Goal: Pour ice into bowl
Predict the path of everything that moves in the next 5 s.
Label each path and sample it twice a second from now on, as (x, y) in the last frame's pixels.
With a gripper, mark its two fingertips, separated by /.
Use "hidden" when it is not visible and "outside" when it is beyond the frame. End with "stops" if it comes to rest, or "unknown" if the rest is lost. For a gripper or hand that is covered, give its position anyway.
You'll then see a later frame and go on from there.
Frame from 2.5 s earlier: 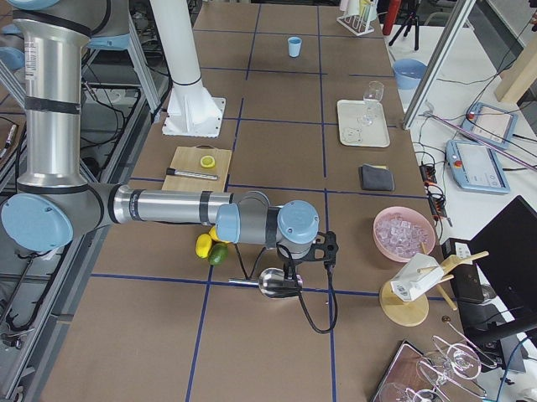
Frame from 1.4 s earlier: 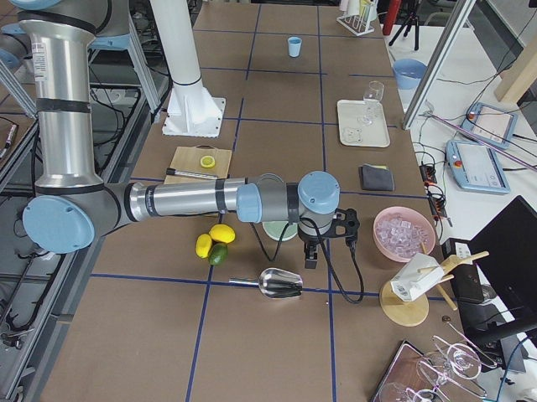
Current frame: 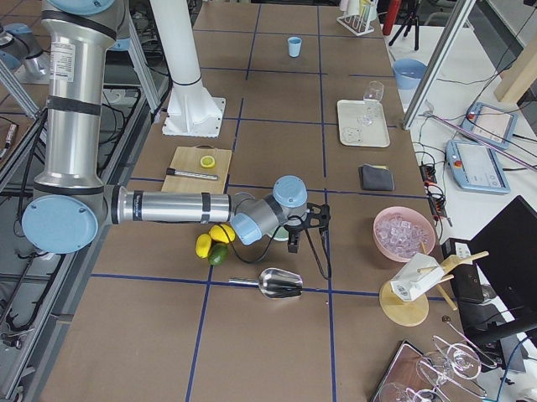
pale green bowl: (280, 227) (280, 227) (280, 226) (280, 224) (290, 193) (300, 161) (305, 138) (304, 124) (304, 113) (302, 107) (298, 105)
robot's left gripper: outside outside outside/(296, 5) outside/(296, 7) (294, 9)/(293, 16) (285, 24)/(285, 32) (280, 34)/(281, 42) (283, 35)/(283, 43) (287, 37)/(288, 45) (291, 41)/(292, 49) (292, 46)/(293, 54)
robot's right gripper: (298, 222)/(295, 247) (289, 221)/(286, 244) (283, 228)/(280, 247) (277, 237)/(277, 238) (281, 212)/(281, 213) (293, 179)/(293, 180) (296, 151)/(296, 152) (295, 134)/(295, 134) (296, 121)/(296, 121) (294, 116)/(293, 116) (288, 114)/(288, 114)

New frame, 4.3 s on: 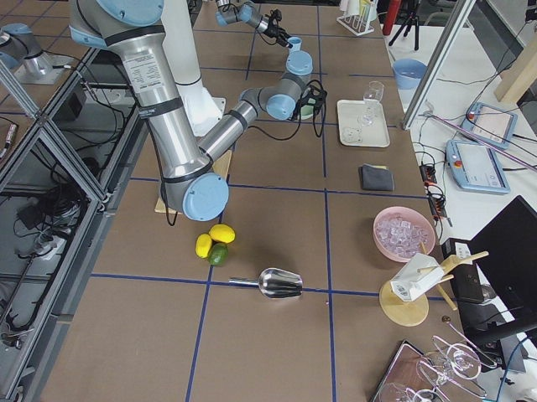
pale green bowl: (305, 108) (300, 106) (295, 105) (291, 103) (287, 96) stops
light blue cup: (294, 47) (294, 47) (295, 47) (295, 44) (297, 38) (299, 35) (301, 34) (302, 32) (299, 42) (297, 52) (294, 61)
robot's left gripper: (290, 40)/(291, 48) (292, 44)/(293, 52) (293, 47)/(294, 55) (295, 46)/(296, 53) (299, 38)/(299, 43) (301, 36)/(300, 42) (303, 35)/(302, 41) (305, 33)/(303, 40) (306, 36)/(305, 45) (304, 50)/(302, 60) (297, 59)/(294, 71)
robot's right gripper: (295, 117)/(295, 118) (290, 114)/(290, 115) (286, 113)/(286, 114) (284, 112)/(284, 113) (276, 105)/(276, 105) (278, 99)/(278, 99) (283, 100)/(283, 101) (288, 88)/(283, 98) (293, 85)/(286, 100) (292, 98)/(286, 115) (287, 106)/(283, 123)

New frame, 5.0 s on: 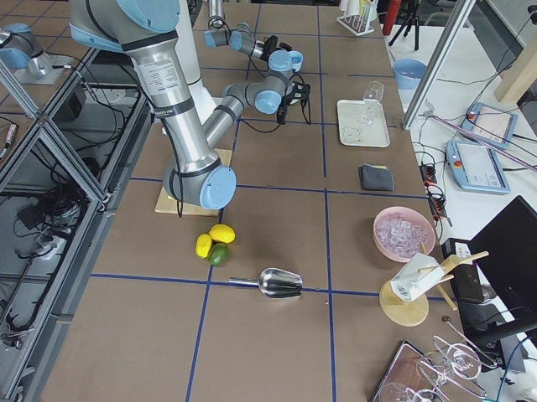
light blue cup: (294, 61) (294, 62) (294, 62) (295, 60) (296, 57) (296, 57) (296, 57) (295, 57) (295, 56) (297, 49) (301, 43)
robot's left gripper: (297, 59)/(295, 71) (296, 58)/(293, 71) (298, 56)/(294, 68) (298, 55)/(295, 65) (299, 53)/(296, 61) (299, 53)/(296, 60) (299, 53)/(296, 60) (299, 52)/(296, 60) (298, 55)/(292, 63) (301, 47)/(294, 56) (310, 39)/(302, 50)
robot's right gripper: (287, 106)/(283, 123) (286, 107)/(282, 124) (286, 107)/(282, 124) (286, 106)/(282, 123) (286, 105)/(282, 122) (286, 104)/(282, 122) (286, 105)/(282, 122) (286, 105)/(282, 122) (286, 104)/(282, 122) (283, 101)/(279, 119) (283, 91)/(280, 107)

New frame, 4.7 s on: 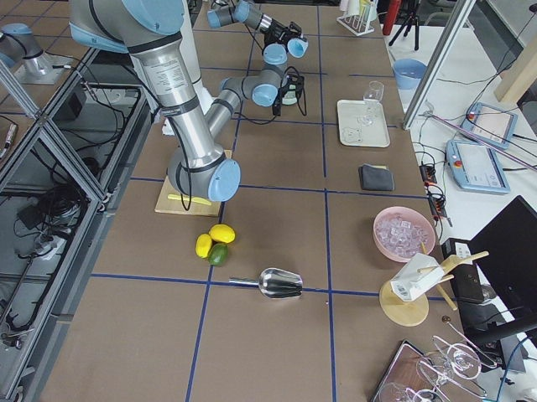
pale green bowl: (289, 94) (290, 94) (290, 94) (290, 94) (290, 87) (292, 91) (295, 101) (297, 112) (296, 129) (295, 138) (295, 147)
light blue cup: (298, 47) (302, 41) (307, 35) (311, 29) (310, 27) (307, 28) (303, 29) (299, 32) (299, 36) (298, 39) (296, 43)
robot's left gripper: (306, 42)/(298, 53) (312, 37)/(304, 49) (316, 33)/(308, 44) (317, 28)/(309, 40) (315, 26)/(308, 37) (311, 25)/(305, 35) (304, 30)/(299, 39) (300, 33)/(298, 39) (300, 38)/(298, 44) (298, 43)/(297, 49) (297, 45)/(296, 51)
robot's right gripper: (282, 97)/(278, 114) (285, 89)/(281, 105) (289, 89)/(286, 103) (287, 93)/(285, 105) (285, 96)/(284, 98) (289, 92)/(289, 93) (290, 104)/(290, 105) (293, 122)/(293, 123) (296, 143)/(296, 144) (297, 160)/(297, 161) (296, 164)/(296, 165)

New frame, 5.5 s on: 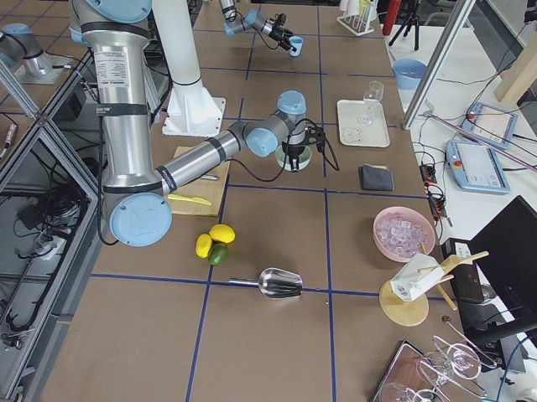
pale green bowl: (294, 156) (290, 164) (286, 173) (283, 194) (281, 213) (282, 215) (283, 217) (284, 220) (284, 220) (284, 220) hidden
robot's left gripper: (297, 43)/(295, 51) (297, 40)/(294, 49) (296, 34)/(293, 43) (302, 27)/(297, 36) (308, 16)/(301, 25) (309, 8)/(302, 17) (310, 4)/(302, 12) (309, 5)/(302, 13) (312, 3)/(305, 12) outside/(311, 2) outside
robot's right gripper: (294, 170)/(294, 171) (292, 175)/(292, 176) (286, 188)/(286, 189) (281, 214)/(281, 215) (281, 227)/(281, 228) (284, 228)/(284, 229) (283, 222)/(283, 229) (289, 210)/(290, 232) (293, 221)/(297, 245) (296, 246)/(303, 272) (288, 245)/(291, 275)

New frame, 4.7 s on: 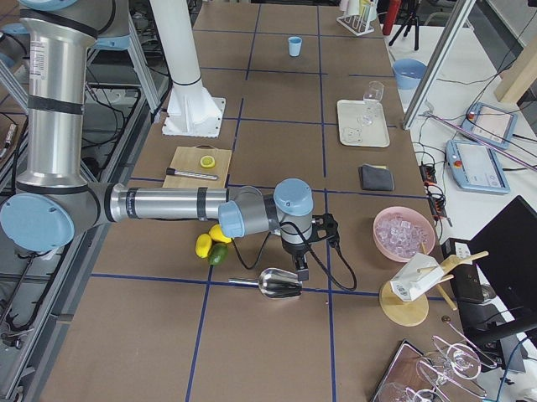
robot's left gripper: outside/(310, 1) outside outside/(298, 0) outside stops
robot's right gripper: (295, 249)/(301, 276) (286, 245)/(286, 275) (280, 252)/(279, 283) stops

